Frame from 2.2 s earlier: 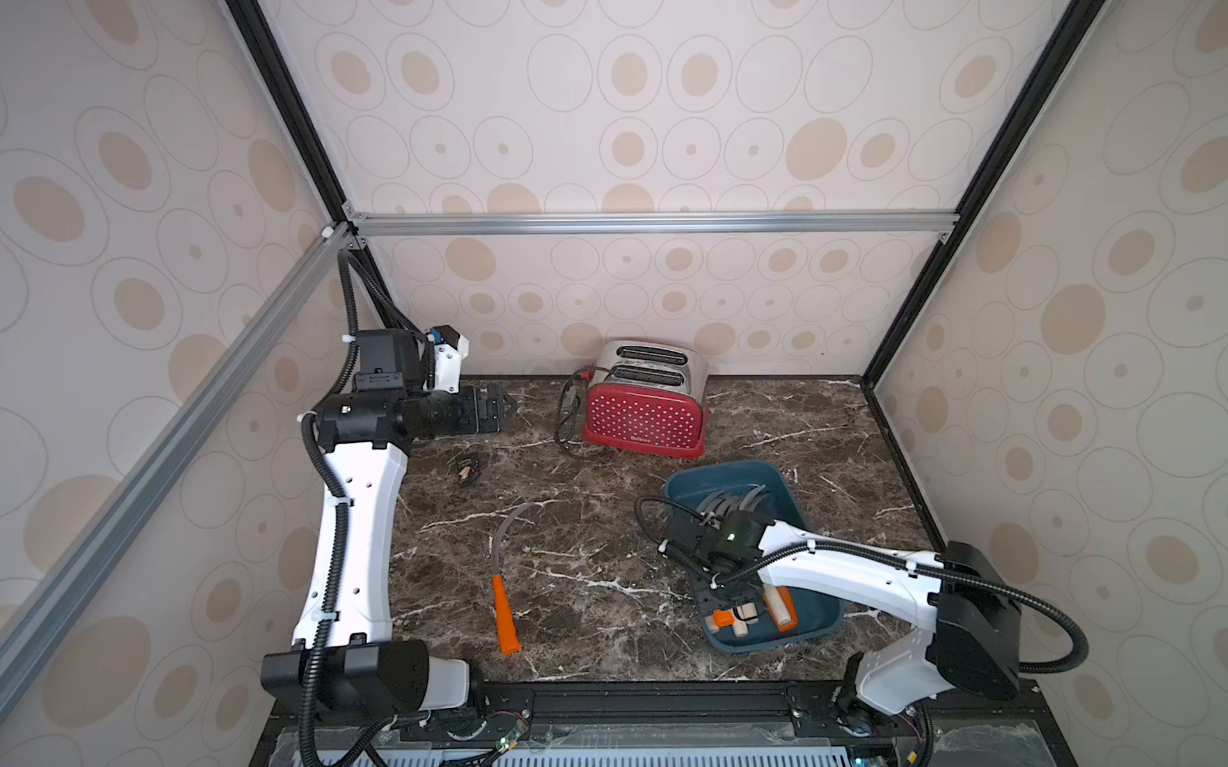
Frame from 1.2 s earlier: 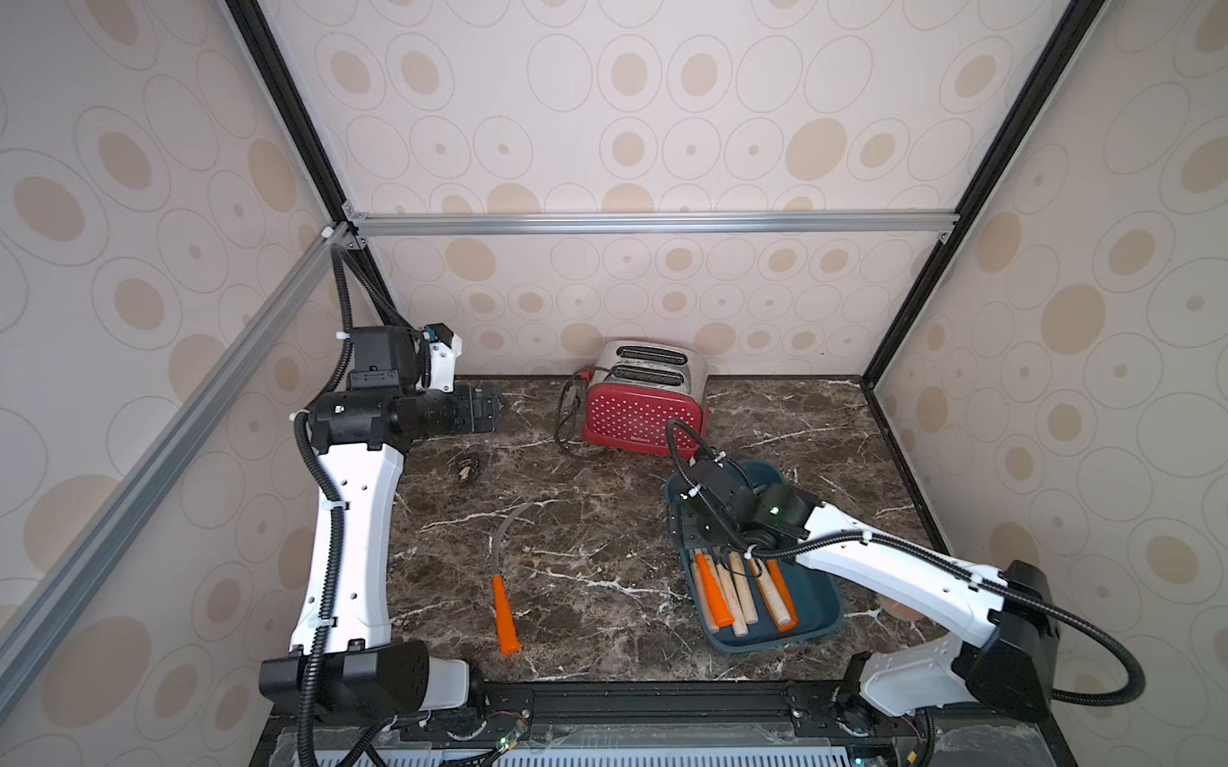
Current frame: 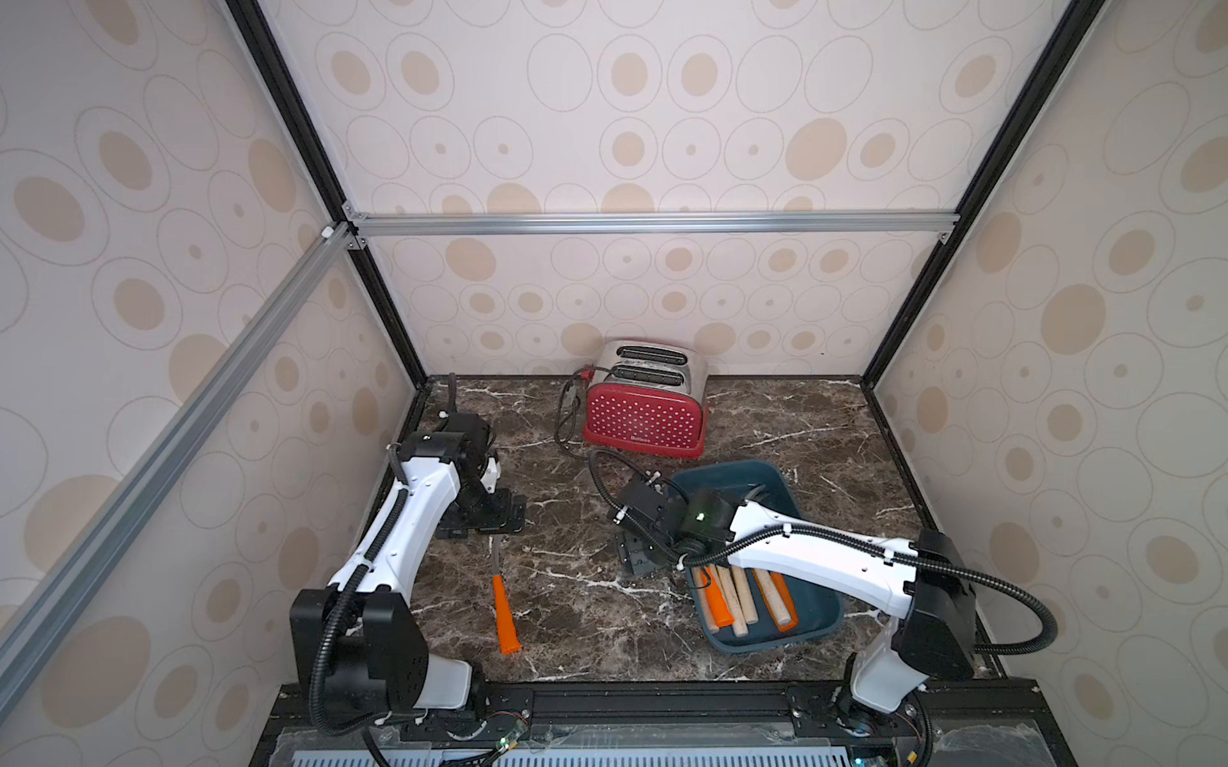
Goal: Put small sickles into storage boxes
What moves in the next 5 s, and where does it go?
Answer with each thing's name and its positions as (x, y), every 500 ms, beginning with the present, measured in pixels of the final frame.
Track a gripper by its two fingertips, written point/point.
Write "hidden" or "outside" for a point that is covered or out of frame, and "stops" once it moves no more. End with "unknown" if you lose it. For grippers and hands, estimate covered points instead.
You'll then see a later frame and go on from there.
robot's left gripper: (471, 538)/(523, 531) (468, 509)/(519, 500) (429, 454)/(480, 436) (423, 421)/(473, 400) (430, 420)/(479, 398) (436, 421)/(483, 398) (439, 421)/(485, 398) stops
robot's right gripper: (624, 554)/(663, 544) (599, 558)/(638, 548) (521, 604)/(559, 588) (494, 626)/(527, 610) (493, 631)/(526, 616) (501, 636)/(530, 622) (515, 636)/(539, 621) (516, 638)/(537, 623) (524, 634)/(536, 624) stops

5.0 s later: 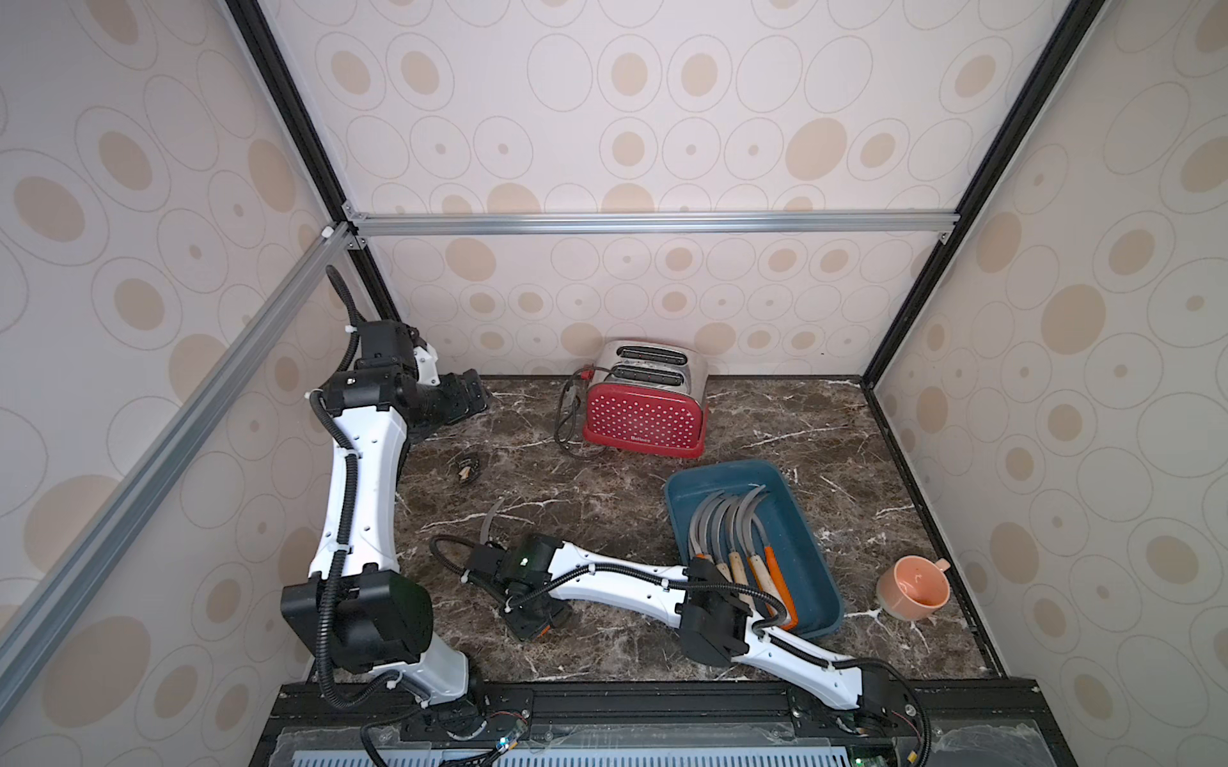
orange-handled sickle: (514, 581) (538, 553) (552, 530) (568, 513) (592, 503) (647, 500) (705, 519) (722, 548) (725, 562) (727, 570) (726, 573)
robot's left gripper: (447, 422)/(490, 397) (434, 391)/(480, 367) (428, 383)/(475, 358) (420, 376)/(469, 351) (417, 371)/(468, 348) (424, 373)/(475, 353) (430, 380)/(481, 364) (436, 385)/(487, 372) (444, 388)/(495, 377) stops
robot's right gripper: (532, 630)/(544, 620) (563, 603)/(573, 592) (592, 578)/(599, 567) (611, 571)/(617, 560) (628, 561)/(636, 550) (677, 565)/(687, 555) (742, 593)/(756, 586) (740, 616)/(754, 611) (737, 621)/(751, 616) (730, 618)/(752, 609) (700, 582)/(720, 577)

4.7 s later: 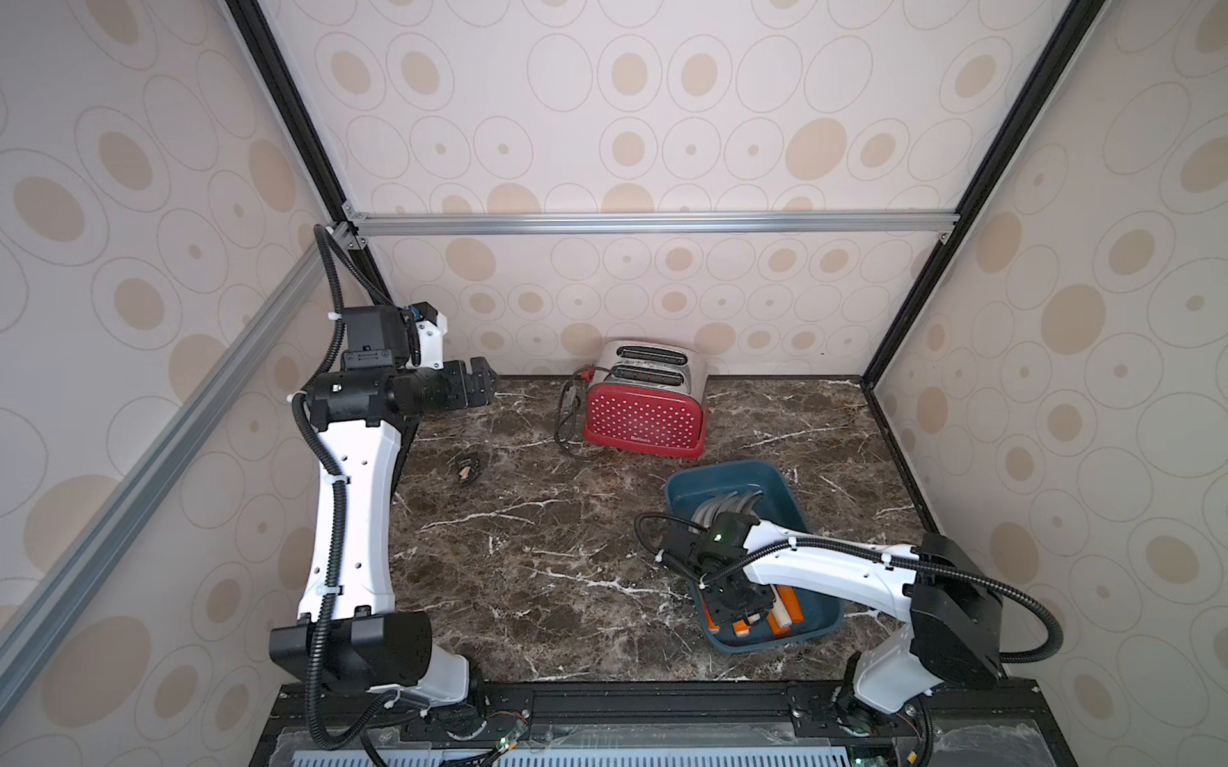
robot's left gripper: (449, 389)/(499, 379) (447, 391)/(498, 382) (445, 398)/(497, 391) (445, 398)/(497, 391) (446, 400)/(498, 393) (447, 406)/(499, 399) (436, 398)/(491, 394) (430, 383)/(488, 383) (464, 366)/(522, 380) (440, 399)/(500, 401) (452, 497)/(501, 493)
robot's right gripper: (731, 613)/(754, 604) (682, 586)/(701, 581) (688, 583)/(690, 582) (688, 582)/(690, 581) (678, 566)/(681, 566) (667, 556)/(694, 553) (683, 516)/(725, 510) (712, 483)/(765, 471) (748, 472)/(805, 459) (768, 437)/(814, 444) (795, 462)/(840, 475)

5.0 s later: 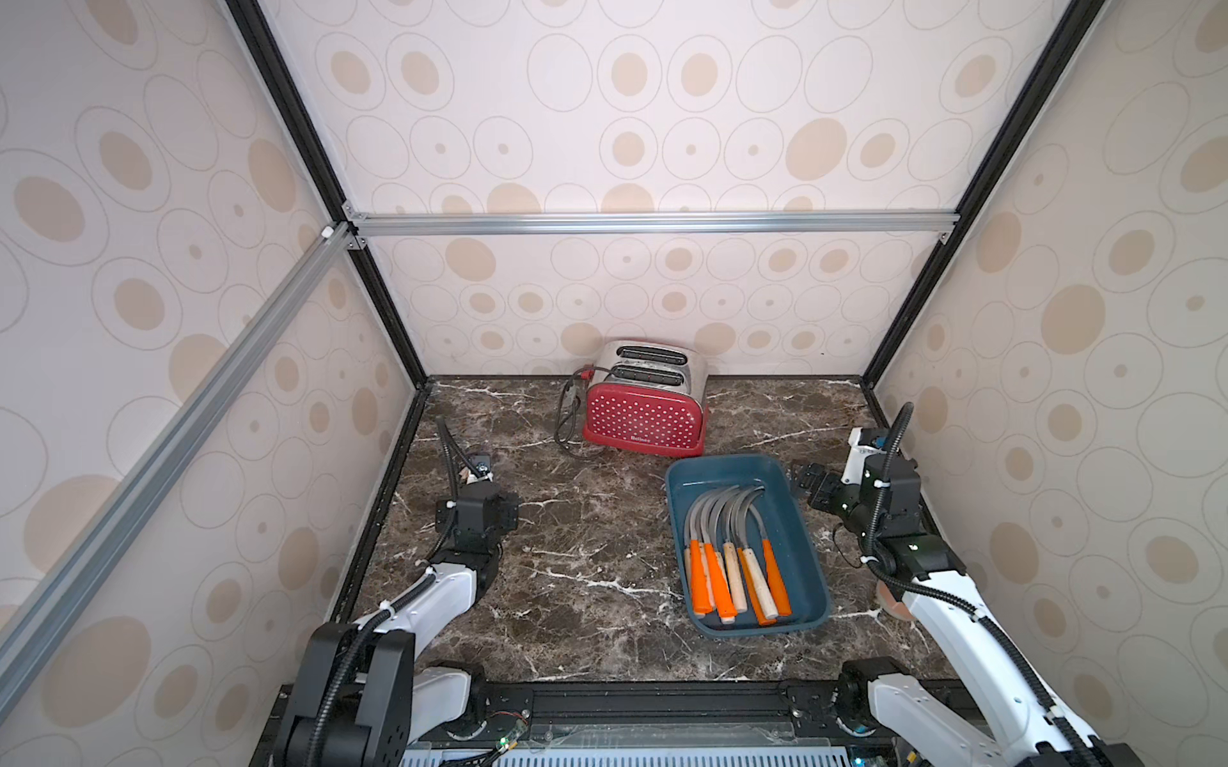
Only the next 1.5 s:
robot's right gripper: (795, 462)/(840, 475) (800, 487)/(849, 495) (783, 484)/(829, 487) (782, 480)/(828, 483)

